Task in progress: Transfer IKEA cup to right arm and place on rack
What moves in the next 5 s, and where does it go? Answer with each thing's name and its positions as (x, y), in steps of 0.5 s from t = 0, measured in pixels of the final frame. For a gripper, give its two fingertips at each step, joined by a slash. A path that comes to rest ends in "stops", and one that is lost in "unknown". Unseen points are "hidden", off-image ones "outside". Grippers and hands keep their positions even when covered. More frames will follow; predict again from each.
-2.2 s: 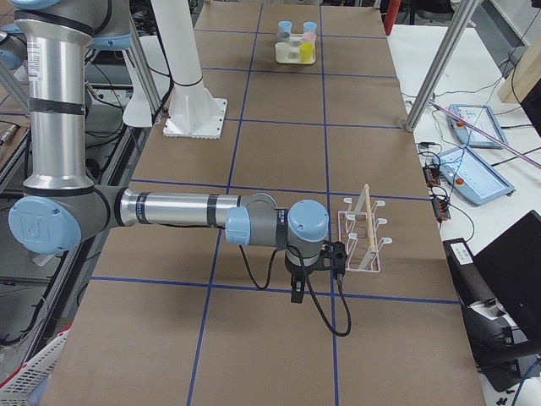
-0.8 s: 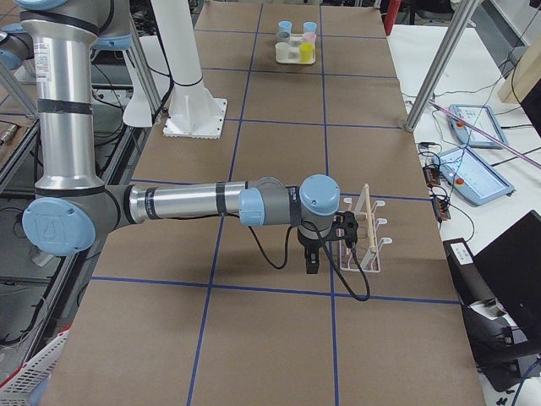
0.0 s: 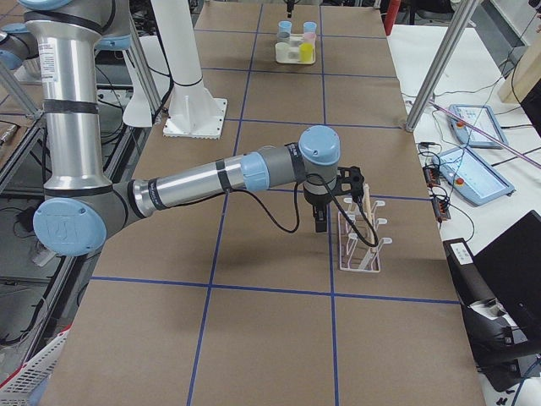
light blue cup: (285, 29) (285, 29) (285, 29) (285, 29) (285, 26) (286, 23) (290, 9) (300, 7) (313, 18) (325, 29) (328, 44)
robot's left gripper: (292, 10)/(289, 17) (288, 15)/(286, 22) (286, 19)/(284, 24) (285, 22)/(283, 26) (284, 24)/(283, 25) (286, 18)/(286, 18) outside outside outside (323, 25)/(324, 25) (322, 45)/(322, 45)
robot's right gripper: (317, 199)/(320, 227) (324, 184)/(327, 212) (329, 174)/(334, 202) (331, 168)/(336, 195) (330, 165)/(335, 191) (329, 163)/(334, 189) (329, 162)/(335, 189) (331, 162)/(337, 188) (337, 164)/(345, 189) (345, 158)/(351, 182) (349, 140)/(350, 165)

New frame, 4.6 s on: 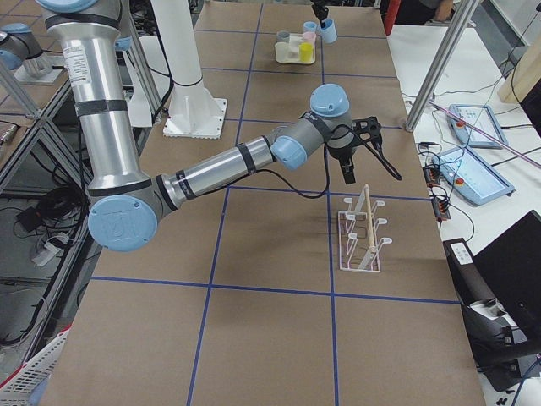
light blue cup: (328, 31) (328, 48) (329, 58) (333, 55) (337, 52) (339, 49) (334, 51) (330, 52) (327, 54) stops
robot's left gripper: (323, 30)/(324, 30) (321, 50)/(321, 50) (321, 60)/(322, 59) (326, 59)/(326, 59) (331, 57)/(331, 56) (331, 53)/(332, 53) (328, 52)/(329, 51) (320, 58)/(321, 57) (318, 61)/(318, 60) (315, 65)/(315, 64) (314, 66)/(315, 65)
robot's right gripper: (347, 153)/(351, 178) (349, 133)/(348, 159) (341, 103)/(336, 129) (337, 76)/(330, 101) (338, 55)/(329, 80) (332, 49)/(322, 73) (334, 49)/(324, 72) (335, 51)/(324, 74) stops

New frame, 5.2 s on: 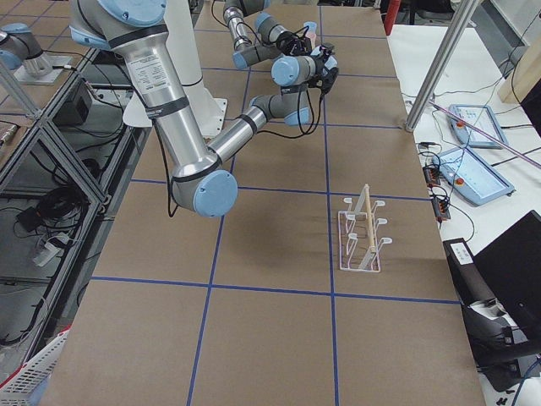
light blue cup: (324, 58) (323, 58) (323, 58) (323, 58) (326, 59) (338, 67) (361, 99) (384, 130) (404, 163) (406, 198) (406, 220)
robot's left gripper: (314, 66)/(315, 65) (314, 67)/(314, 66) (313, 66)/(314, 65) (312, 68)/(313, 66) (306, 74)/(316, 57) (305, 74)/(317, 53) (309, 74)/(320, 52) (312, 79)/(317, 65) (313, 66)/(316, 61) (313, 60)/(317, 60) (313, 60)/(317, 60)
robot's right gripper: (332, 53)/(322, 76) (332, 53)/(322, 76) (333, 53)/(322, 76) (333, 57)/(325, 74) (334, 56)/(327, 72) (346, 59)/(339, 75) (370, 79)/(364, 97) (391, 113)/(388, 132) (415, 156)/(414, 174) (423, 197)/(422, 213) (420, 212)/(417, 227)

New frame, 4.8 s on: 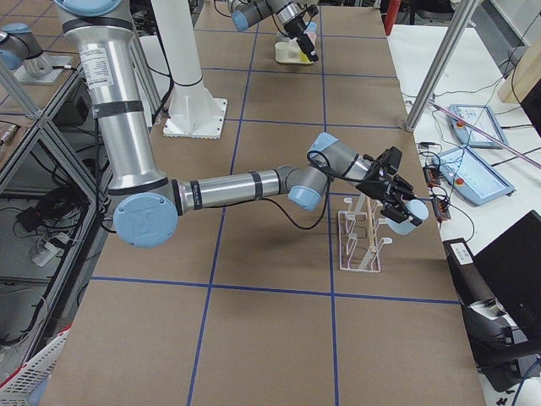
light blue cup: (407, 217) (404, 225) (401, 231) (397, 235) (394, 238) (392, 240) (391, 240) (387, 244) stops
robot's left gripper: (313, 60)/(317, 60) (313, 60)/(317, 60) (313, 60)/(317, 60) (313, 61)/(317, 61) (313, 61)/(317, 61) (313, 62)/(317, 62) (312, 63)/(316, 64) (312, 64)/(316, 64) (313, 64)/(316, 65) (318, 57)/(321, 58) (324, 38)/(326, 44)
robot's right gripper: (423, 207)/(421, 223) (417, 217)/(414, 232) (415, 223)/(412, 238) (411, 228)/(408, 242) (407, 231)/(405, 245) (405, 232)/(402, 246) (404, 233)/(401, 246) (403, 227)/(400, 246) (406, 218)/(403, 238) (411, 181)/(408, 206) (396, 139)/(389, 166)

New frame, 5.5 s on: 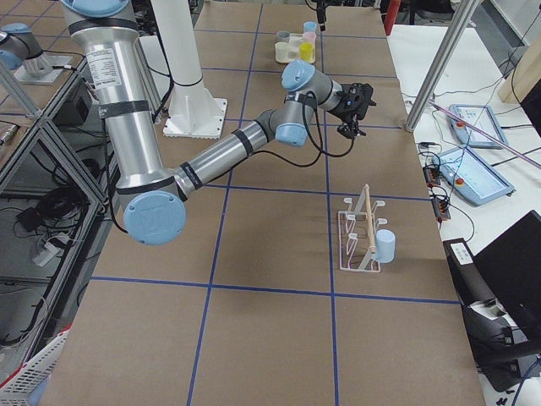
robot's left gripper: (325, 22)/(324, 31) (329, 8)/(326, 16) (328, 5)/(324, 12) (318, 9)/(314, 16) (316, 12)/(312, 19) (316, 14)/(312, 21) (314, 18)/(310, 24) (313, 21)/(309, 27) (312, 25)/(309, 29) stops
robot's right gripper: (374, 107)/(365, 135) (355, 91)/(346, 117) (340, 86)/(332, 111) (332, 84)/(325, 109) stops

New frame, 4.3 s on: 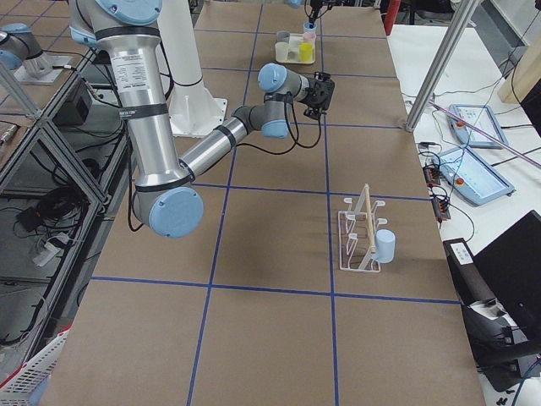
light blue cup: (309, 30) (309, 30) (309, 30) (309, 30) (309, 30) (309, 30) (314, 18) (319, 7) (330, 14) (340, 22) (344, 31)
robot's left gripper: (312, 27)/(311, 28) (313, 26)/(311, 28) (313, 26)/(311, 28) (313, 25)/(311, 27) (313, 25)/(312, 26) (313, 25)/(312, 26) (316, 17)/(315, 18) outside outside (342, 11)/(342, 11) (342, 31)/(343, 31)

